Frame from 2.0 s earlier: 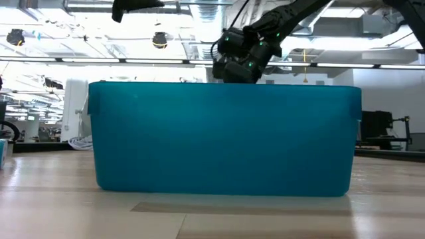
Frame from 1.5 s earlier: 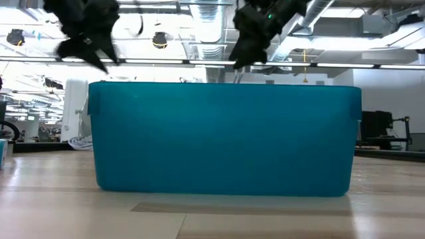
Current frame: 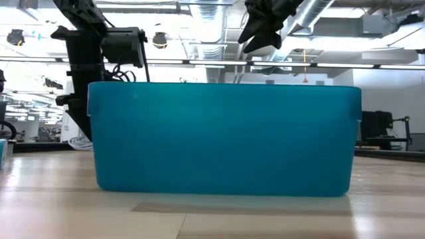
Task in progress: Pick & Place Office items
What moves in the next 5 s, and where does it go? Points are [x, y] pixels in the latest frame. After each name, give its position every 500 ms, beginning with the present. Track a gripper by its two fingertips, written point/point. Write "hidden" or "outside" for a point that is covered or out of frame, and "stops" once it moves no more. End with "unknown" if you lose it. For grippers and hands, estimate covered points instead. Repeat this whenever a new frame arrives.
robot's left gripper: [94, 140]/[107, 143] [96, 142]/[108, 144] [104, 138]/[118, 140] [108, 141]/[119, 142] [110, 149]/[115, 150] [123, 148]/[126, 147] [177, 92]/[179, 88] [209, 102]/[210, 99] [211, 124]/[213, 121] [212, 114]/[217, 107] [177, 65]/[181, 54]
robot's right gripper: [239, 43]/[244, 52] [240, 44]/[245, 52] [240, 44]/[245, 52] [240, 44]/[245, 52] [240, 43]/[245, 52] [241, 44]/[246, 52] [250, 52]/[254, 59] [250, 52]/[254, 59] [251, 52]/[255, 59] [251, 52]/[255, 59] [248, 50]/[252, 57]

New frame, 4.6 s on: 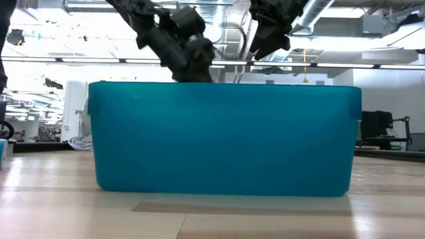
robot's left gripper: [212, 103]/[217, 95] [165, 58]/[166, 47] [79, 38]/[61, 21] outside outside outside outside outside [97, 84]/[82, 78] [196, 90]/[196, 90] [212, 115]/[213, 115]
robot's right gripper: [251, 52]/[255, 59] [246, 48]/[251, 56] [242, 42]/[246, 50] [242, 40]/[247, 48] [248, 29]/[253, 38] [251, 26]/[257, 35] [251, 26]/[257, 35] [251, 27]/[258, 36] [254, 30]/[260, 38] [260, 38]/[266, 44] [264, 28]/[270, 35]

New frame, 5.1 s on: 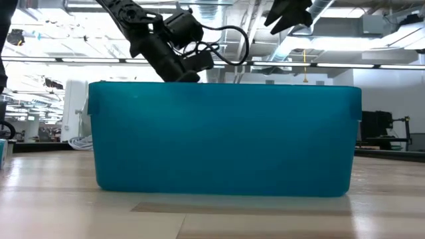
robot's left gripper: [211, 116]/[212, 117] [213, 113]/[216, 113] [188, 78]/[190, 73] [128, 87]/[123, 79] [127, 122]/[124, 119] [140, 142]/[139, 141] [147, 148]/[146, 147] [152, 144]/[151, 143] [152, 144]/[152, 142] [153, 99]/[154, 93] [183, 82]/[182, 77]
robot's right gripper: [265, 27]/[271, 34] [265, 25]/[271, 33] [265, 25]/[270, 32] [263, 23]/[269, 30] [263, 22]/[269, 30] [263, 21]/[269, 29] [262, 19]/[268, 27] [262, 19]/[268, 27] [262, 19]/[269, 27] [267, 23]/[273, 31] [268, 23]/[274, 30]

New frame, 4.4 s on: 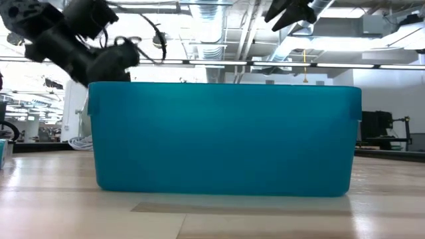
robot's left gripper: [150, 117]/[151, 113] [175, 77]/[174, 72] [192, 95]/[190, 91] [193, 97]/[191, 90] [186, 93]/[194, 85] [194, 94]/[206, 84] [192, 115]/[209, 110] [195, 130]/[202, 128] [196, 132]/[197, 132] [188, 139]/[193, 138] [181, 143]/[181, 143]
robot's right gripper: [265, 22]/[272, 30] [268, 23]/[274, 30] [268, 22]/[273, 30] [268, 20]/[274, 28] [270, 19]/[276, 27] [270, 21]/[276, 28] [270, 22]/[277, 29] [271, 22]/[278, 29] [272, 20]/[279, 27] stops

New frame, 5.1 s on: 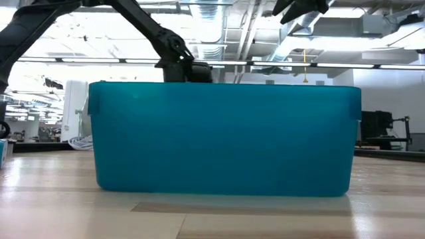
whitish tape roll: hidden hidden hidden hidden hidden hidden [174, 62] [209, 73] hidden hidden hidden
robot's left gripper: [177, 143]/[177, 143] [143, 128]/[143, 127] [135, 116]/[138, 113] [127, 135]/[115, 133] [126, 150]/[119, 151] [127, 142]/[126, 137] [192, 54]/[191, 39] [225, 94]/[224, 81] [234, 125]/[236, 118] [234, 127]/[236, 120] [241, 120]/[245, 109]
robot's right gripper: [273, 16]/[280, 23] [277, 14]/[284, 21] [270, 7]/[278, 15] [272, 6]/[280, 14] [272, 6]/[280, 15] [273, 7]/[281, 16] [272, 8]/[280, 16] [272, 6]/[280, 15] [270, 4]/[278, 13] stops

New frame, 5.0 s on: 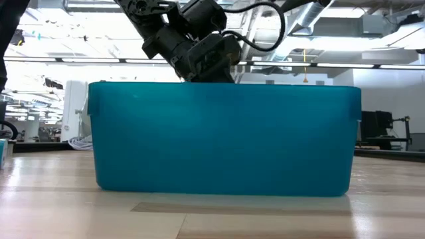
robot's left gripper: [243, 119]/[246, 107] [187, 89]/[188, 79] [78, 96]/[80, 79] [11, 123]/[8, 106] outside outside [9, 127]/outside outside outside outside [19, 141]/outside

